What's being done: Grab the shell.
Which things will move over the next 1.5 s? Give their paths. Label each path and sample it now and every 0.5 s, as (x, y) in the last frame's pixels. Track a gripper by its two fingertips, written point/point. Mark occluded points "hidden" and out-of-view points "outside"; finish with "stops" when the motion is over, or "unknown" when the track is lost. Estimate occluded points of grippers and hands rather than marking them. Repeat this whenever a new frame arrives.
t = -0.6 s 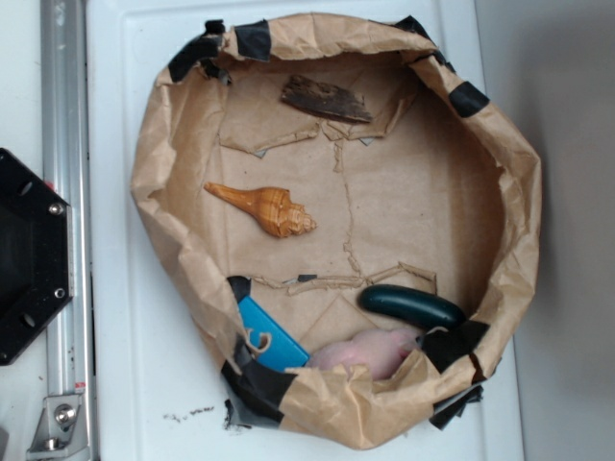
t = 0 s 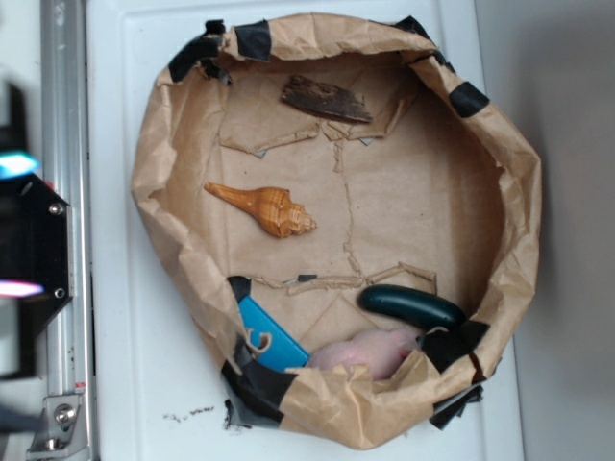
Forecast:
black robot gripper: (35, 164)/(41, 288) (274, 149)/(269, 257) (296, 163)/(286, 257) (293, 167)/(283, 246)

